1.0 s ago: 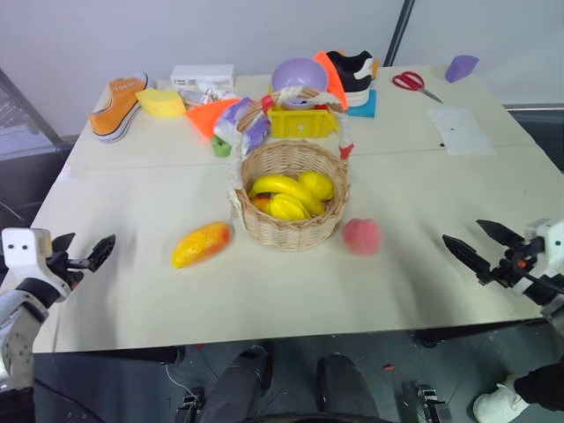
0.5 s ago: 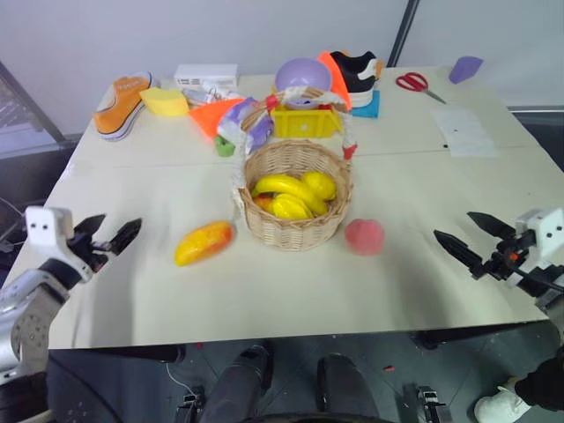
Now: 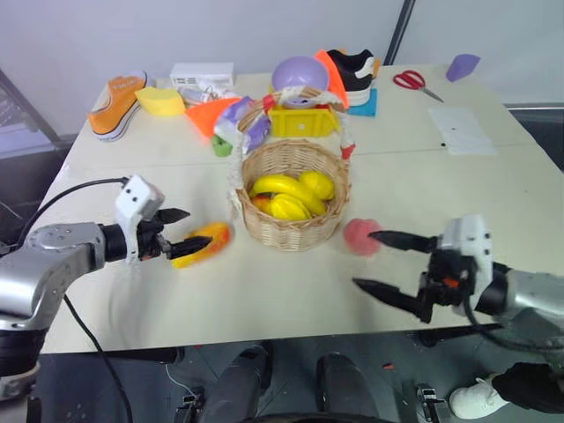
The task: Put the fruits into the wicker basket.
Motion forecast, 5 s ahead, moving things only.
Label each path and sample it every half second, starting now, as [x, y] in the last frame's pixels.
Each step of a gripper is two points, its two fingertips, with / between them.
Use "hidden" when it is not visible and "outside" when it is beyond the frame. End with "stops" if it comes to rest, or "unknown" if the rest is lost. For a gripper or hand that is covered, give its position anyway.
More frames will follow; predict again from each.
yellow-red mango: [202, 244] [205, 243] [233, 191] [314, 183] [325, 204] [323, 204] [319, 204] [318, 204] [323, 199] [374, 174] [446, 173]
pink peach: [363, 236] [363, 236] [371, 237] [371, 237] [371, 235] [368, 234] [324, 178] [287, 181] [292, 179] [347, 152] [430, 151]
wicker basket: [294, 187] [294, 187] [304, 187] [304, 187] [304, 187] [301, 187] [297, 187] [296, 187] [302, 181] [359, 154] [439, 152]
yellow banana: [289, 189] [289, 189] [300, 189] [300, 189] [297, 189] [293, 189] [289, 189] [287, 189] [292, 184] [347, 158] [428, 155]
yellow lemon: [317, 185] [317, 185] [327, 186] [327, 186] [327, 182] [323, 182] [320, 182] [319, 182] [325, 178] [382, 160] [462, 167]
yellow starfruit: [289, 209] [289, 209] [299, 209] [295, 209] [293, 208] [289, 208] [285, 209] [284, 209] [289, 202] [338, 170] [413, 161]
red-orange fruit: [264, 204] [264, 204] [273, 204] [273, 204] [272, 202] [269, 202] [265, 202] [264, 202] [269, 196] [321, 166] [400, 158]
left gripper: [213, 239]/[190, 213] [218, 256]/[202, 229] [246, 207]/[224, 179] [330, 184]/[300, 152] [301, 257]/[289, 211] [293, 247]/[279, 202] [245, 221]/[226, 187] [265, 216]/[243, 180] [277, 210]/[254, 174] [280, 209]/[255, 174] [291, 202]/[266, 166]
right gripper: [352, 279]/[368, 234] [328, 290]/[341, 242] [350, 270]/[367, 226] [349, 236]/[374, 200] [357, 247]/[384, 221] [359, 239]/[382, 220] [316, 189]/[340, 161] [293, 172]/[323, 142] [349, 159]/[379, 133] [417, 151]/[422, 118] [496, 157]/[499, 134]

